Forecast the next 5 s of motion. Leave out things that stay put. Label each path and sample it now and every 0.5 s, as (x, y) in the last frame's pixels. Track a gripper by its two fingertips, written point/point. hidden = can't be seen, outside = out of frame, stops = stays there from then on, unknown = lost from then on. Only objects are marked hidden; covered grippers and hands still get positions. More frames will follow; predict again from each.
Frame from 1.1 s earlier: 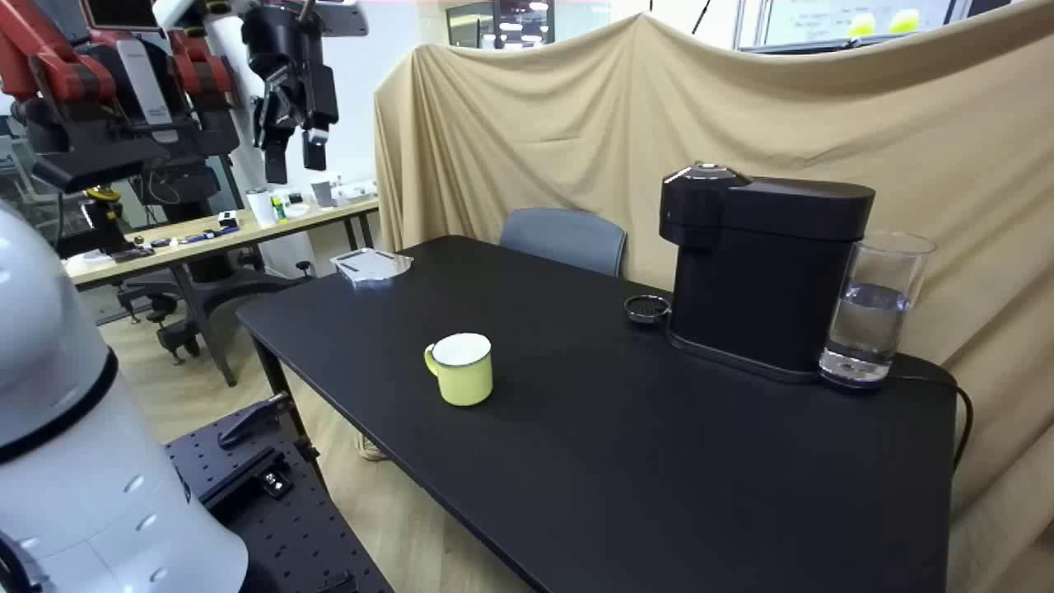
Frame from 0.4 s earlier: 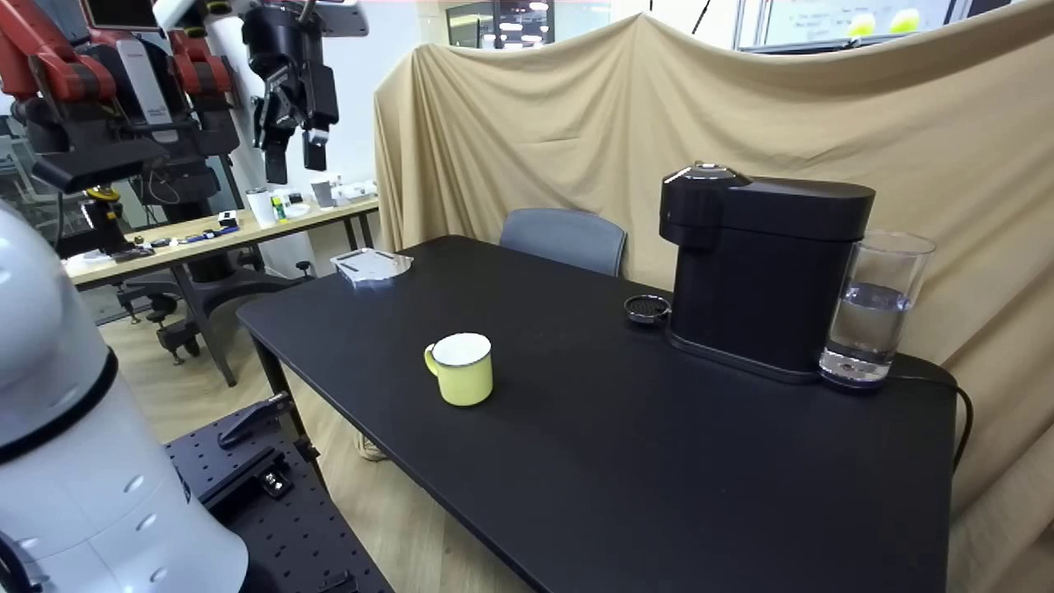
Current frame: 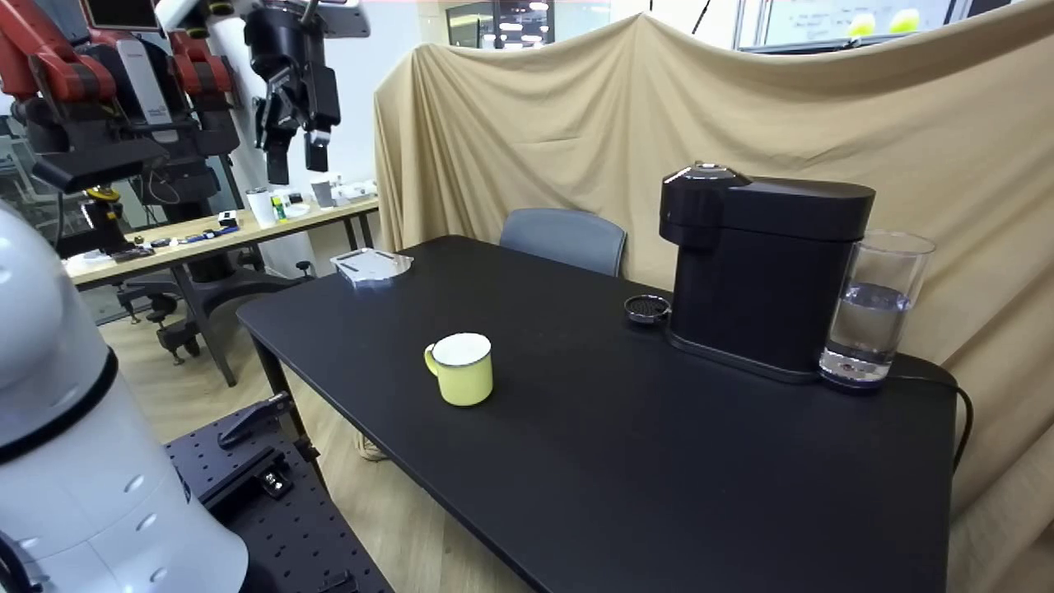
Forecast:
yellow mug: (461, 369) (461, 369) (461, 369) (461, 369) (461, 369) (461, 369) (457, 370) (453, 371) (451, 371) (469, 350) (492, 325)
black robot gripper: (278, 183)/(316, 170) (383, 212)/(420, 214) (458, 262)/(484, 280) (461, 308)/(479, 333) (463, 310)/(483, 334) (452, 341)/(470, 368) (453, 356)/(467, 378) (456, 371)/(464, 385) (459, 382)/(462, 390) (479, 359)/(483, 366) (504, 332)/(507, 338)

